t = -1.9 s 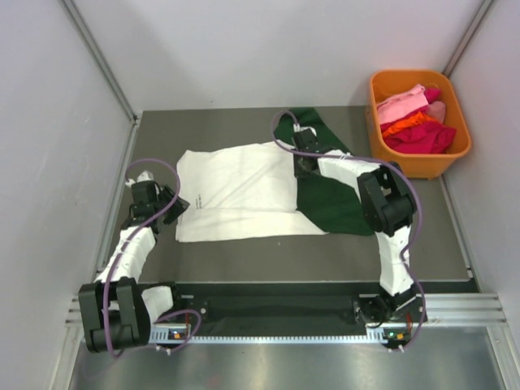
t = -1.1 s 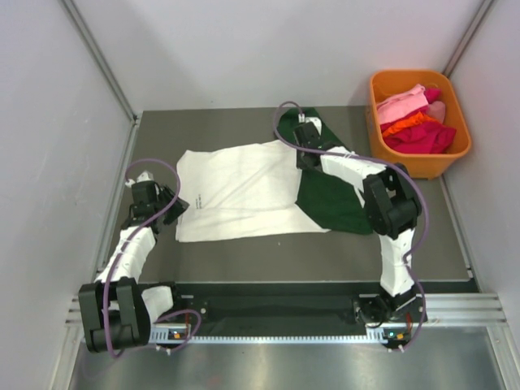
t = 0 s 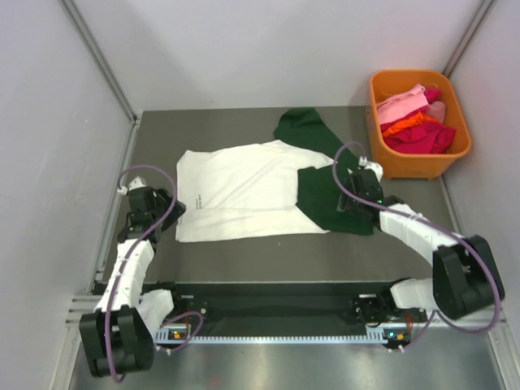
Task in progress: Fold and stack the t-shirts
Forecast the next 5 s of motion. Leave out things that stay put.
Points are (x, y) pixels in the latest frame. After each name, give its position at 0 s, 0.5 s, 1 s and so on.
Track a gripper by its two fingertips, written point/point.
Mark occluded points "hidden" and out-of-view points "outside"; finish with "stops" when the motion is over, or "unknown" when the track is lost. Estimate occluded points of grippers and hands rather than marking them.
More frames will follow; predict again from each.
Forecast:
white and green t-shirt: (275, 186) (275, 186) (275, 186) (275, 186) (277, 188) (278, 198) (278, 202) stops
robot's left gripper: (171, 217)/(183, 206) (174, 226)/(182, 216) (175, 231)/(181, 223) (182, 237)/(189, 227) (191, 227)/(191, 227) (186, 240)/(186, 240) (186, 247)/(190, 241) (170, 219)/(182, 204) (174, 197)/(190, 179) (176, 189)/(190, 171) (176, 189)/(189, 172)
robot's right gripper: (343, 204)/(359, 207) (355, 217)/(368, 222) (362, 218)/(365, 220) (363, 219)/(363, 219) (365, 222)/(365, 222) (372, 236)/(372, 236) (367, 229)/(382, 244) (341, 174)/(359, 181) (326, 131)/(352, 136) (325, 111)/(347, 115) (315, 118)/(332, 123)

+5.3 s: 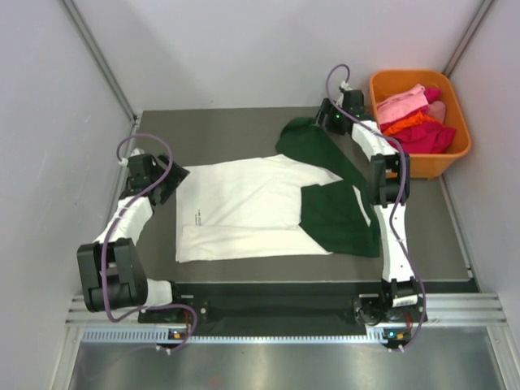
white and green t-shirt: (278, 202) (278, 202) (279, 202) (279, 202) (279, 202) (280, 202) (279, 204) (279, 207) (279, 213) (279, 219) (279, 219)
robot's left gripper: (173, 190)/(187, 173) (167, 194)/(182, 178) (171, 192)/(185, 177) (173, 174)/(183, 164) (183, 167)/(183, 167) (178, 173)/(178, 173) (175, 167)/(175, 167) (177, 174)/(177, 174) (175, 185)/(175, 185) (174, 197)/(174, 197) (165, 218)/(179, 204)
robot's right gripper: (310, 124)/(325, 129) (308, 125)/(316, 129) (321, 129)/(321, 129) (324, 127)/(324, 127) (324, 124)/(324, 124) (328, 111)/(328, 111) (328, 124)/(328, 124) (331, 135)/(331, 135) (337, 158)/(338, 159) (345, 187)/(345, 187) (348, 210)/(365, 214)

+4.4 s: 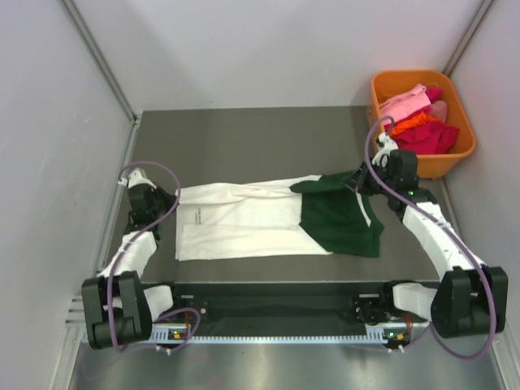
robot's left gripper: (175, 197)/(175, 197) (168, 218)/(181, 205) (172, 197)/(184, 187) (201, 183)/(217, 177) (191, 187)/(207, 181) (194, 191)/(210, 184) (196, 193)/(212, 186) (203, 195)/(222, 184) (233, 194)/(252, 187) (269, 210)/(290, 211) (291, 213)/(309, 219)
robot's right gripper: (345, 181)/(345, 181) (347, 212)/(364, 216) (338, 190)/(352, 193) (323, 178)/(337, 179) (322, 179)/(330, 180) (325, 184)/(325, 184) (289, 210)/(296, 208) (304, 209)/(325, 207) (335, 209)/(356, 214) (335, 219)/(347, 222) (337, 220)/(344, 221)

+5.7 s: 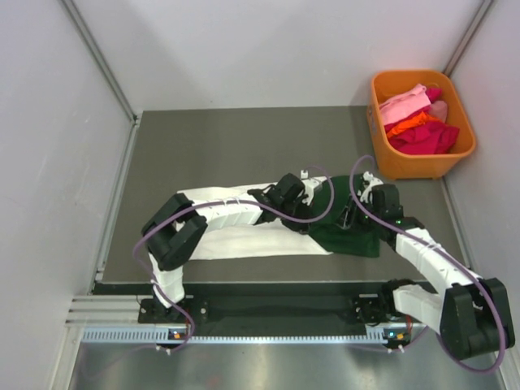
robot's left gripper: (307, 230)/(307, 230) (296, 228)/(296, 228) (286, 239)/(286, 239) (281, 243)/(286, 248) (260, 215)/(271, 219) (239, 208)/(251, 209) (211, 205)/(224, 203) (179, 213)/(188, 206) (171, 212)/(179, 204) (171, 213)/(179, 206) (175, 215)/(183, 208)
robot's right gripper: (336, 221)/(345, 222) (335, 217)/(352, 220) (330, 228)/(345, 231) (321, 231)/(333, 234) (319, 235)/(328, 237) (321, 244)/(332, 246) (344, 214)/(356, 218) (348, 204)/(356, 208) (349, 203)/(353, 205) (357, 198)/(358, 198) (358, 202)/(362, 204)

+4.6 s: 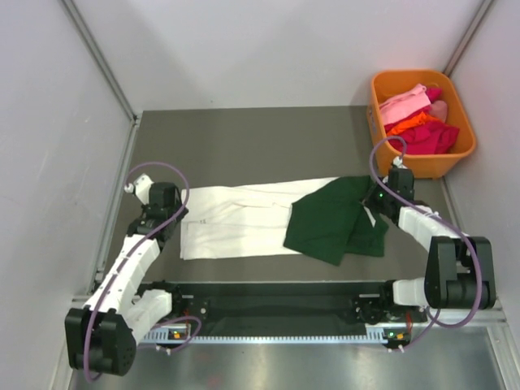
robot's left gripper: (172, 215)/(180, 208) (177, 217)/(185, 210) (184, 222)/(189, 217) (184, 220)/(184, 220) (182, 214)/(182, 214) (181, 210)/(181, 210) (177, 210)/(177, 210) (178, 215)/(178, 215) stops
robot's right gripper: (361, 200)/(362, 200) (355, 201)/(362, 205) (353, 199)/(360, 203) (352, 198)/(360, 203) (351, 197)/(361, 203) (355, 201)/(355, 201) (363, 201)/(363, 201) (359, 201)/(365, 205) (357, 203)/(364, 208) (361, 199)/(364, 201) (363, 200)/(363, 200)

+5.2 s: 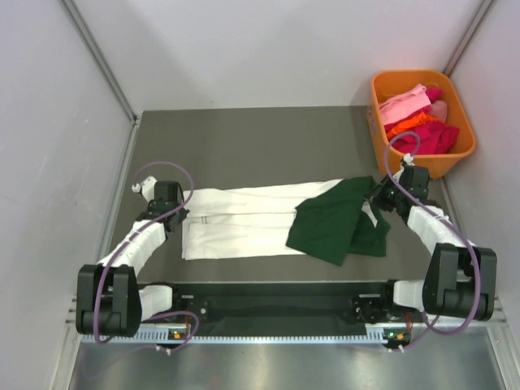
white and green t-shirt: (286, 221) (286, 221) (287, 221) (287, 221) (287, 221) (286, 221) (285, 220) (275, 212) (266, 197) stops
robot's left gripper: (179, 215)/(179, 215) (179, 219)/(179, 219) (181, 222)/(181, 222) (170, 224)/(187, 209) (171, 216)/(191, 200) (177, 219)/(196, 203) (178, 219)/(197, 204) (178, 218)/(198, 204) (189, 219)/(209, 208) (227, 214)/(247, 214) (248, 235)/(262, 240)
robot's right gripper: (365, 197)/(365, 197) (369, 201)/(370, 201) (371, 207)/(372, 207) (374, 200)/(393, 215) (374, 222)/(394, 242) (353, 234)/(373, 254) (348, 223)/(365, 240) (325, 177)/(343, 189) (305, 128)/(326, 137) (320, 151)/(338, 158) (322, 152)/(336, 158)

